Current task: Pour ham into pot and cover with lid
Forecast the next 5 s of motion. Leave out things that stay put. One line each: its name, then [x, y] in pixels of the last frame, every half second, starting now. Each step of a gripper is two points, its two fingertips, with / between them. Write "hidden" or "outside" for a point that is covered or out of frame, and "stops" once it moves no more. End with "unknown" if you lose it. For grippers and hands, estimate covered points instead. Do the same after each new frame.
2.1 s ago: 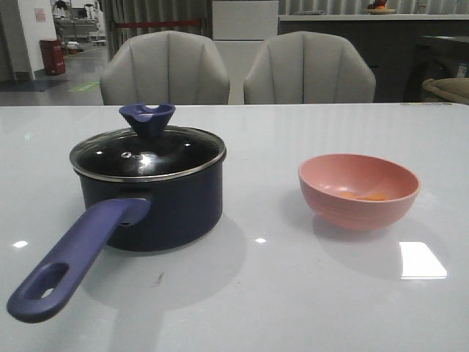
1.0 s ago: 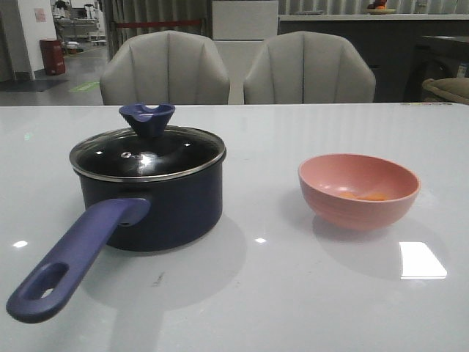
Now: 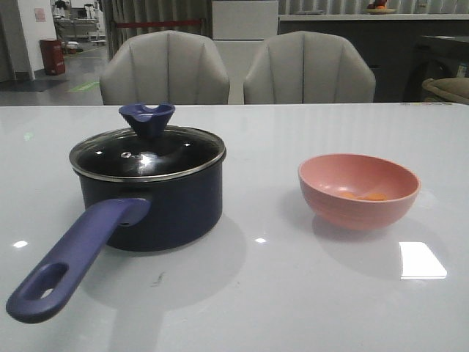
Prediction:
glass lid with blue knob: [148, 148] [148, 148] [148, 148] [148, 148] [148, 148] [148, 148] [148, 148] [148, 148] [146, 144] [74, 110] hidden
left gripper: outside outside outside outside [16, 52]/[73, 52] [96, 86]/[160, 88] [115, 110]/[181, 112] [120, 127]/[184, 130] [120, 127]/[183, 129] [44, 92]/[104, 94] outside

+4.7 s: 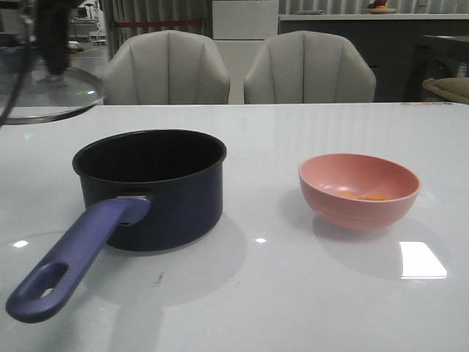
glass lid with blue knob: [33, 92] hidden hidden [4, 221] stops

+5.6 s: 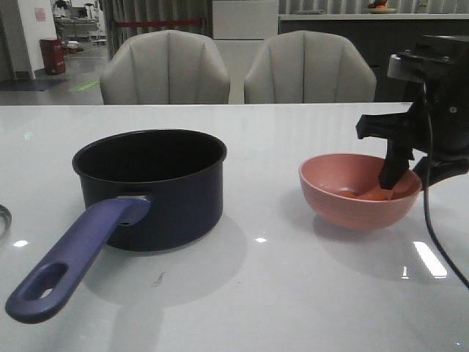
pink bowl: [361, 191] [283, 140] [206, 90] [142, 50] [135, 51] [135, 66] [130, 77] [123, 77] [120, 57] [170, 79] [250, 124]
orange ham slices: [363, 198] [287, 153] [210, 108] [148, 75] [149, 89] [148, 120] [140, 129] [145, 133] hidden hidden hidden
right gripper: [385, 187]/[416, 188] [313, 137]/[340, 138] [242, 88]/[264, 89] [181, 52]/[200, 54] [161, 70]/[181, 73] [159, 101]/[177, 101] [159, 115]/[174, 113] [159, 114]/[172, 107] [145, 76]/[163, 51] [192, 88]/[213, 63] [277, 129]/[297, 114]

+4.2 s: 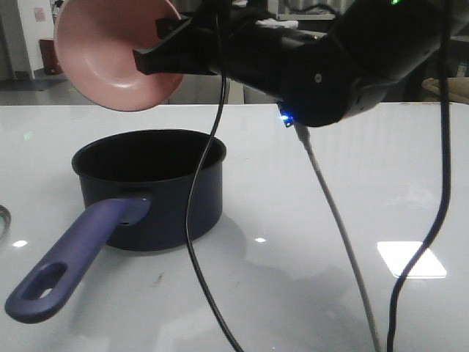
pink bowl: [119, 50] [200, 96] [281, 141] [361, 187] stops
right gripper: [139, 62]/[160, 31] [224, 103]/[244, 82] [309, 144]/[329, 133] [394, 185]/[414, 184] [385, 133]/[426, 133] [394, 48]/[440, 48] outside outside outside outside outside

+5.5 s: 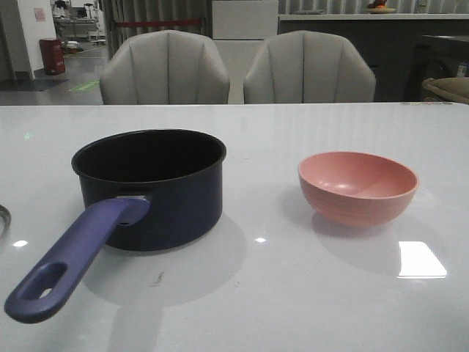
glass lid with blue knob: [4, 221] [4, 221] [4, 221] [5, 181] [59, 118] [115, 110] [148, 136] [148, 139] [147, 141] [144, 139] [144, 145]
left gripper: outside outside outside outside [54, 70]/[115, 69] [78, 86]/[137, 86] [116, 113]/[174, 114] [118, 117]/[174, 119] [119, 119]/[175, 122] [116, 113]/[172, 119] [112, 115]/[173, 127]

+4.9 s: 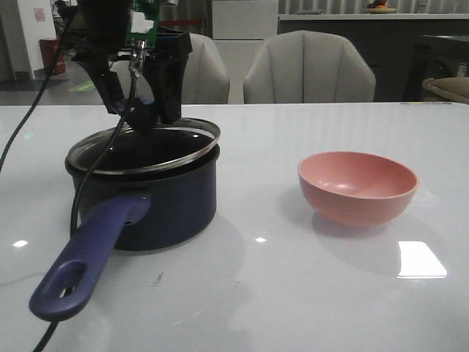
left gripper: [115, 113]/[171, 122] [111, 102]/[173, 113] [109, 84]/[173, 93] [108, 70]/[173, 78] outside outside outside outside outside outside outside

